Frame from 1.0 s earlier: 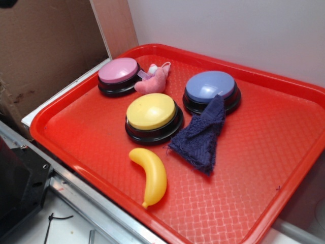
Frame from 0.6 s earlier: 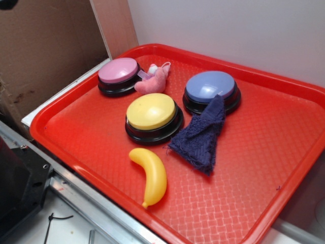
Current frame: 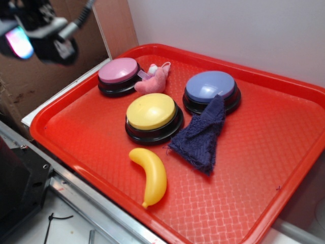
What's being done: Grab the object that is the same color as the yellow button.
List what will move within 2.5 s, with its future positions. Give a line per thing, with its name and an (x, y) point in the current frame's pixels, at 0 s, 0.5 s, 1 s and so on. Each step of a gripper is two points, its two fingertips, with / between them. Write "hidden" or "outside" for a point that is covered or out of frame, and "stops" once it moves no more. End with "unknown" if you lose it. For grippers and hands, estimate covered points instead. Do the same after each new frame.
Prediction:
yellow toy banana: (154, 175) (154, 175) (154, 175) (154, 175) (149, 164) (143, 154)
robot's right gripper: (35, 56)/(70, 58) (99, 126)/(146, 118) (131, 162)/(179, 158) (141, 181)/(188, 180) (150, 183)/(183, 183) (141, 147)/(170, 153)

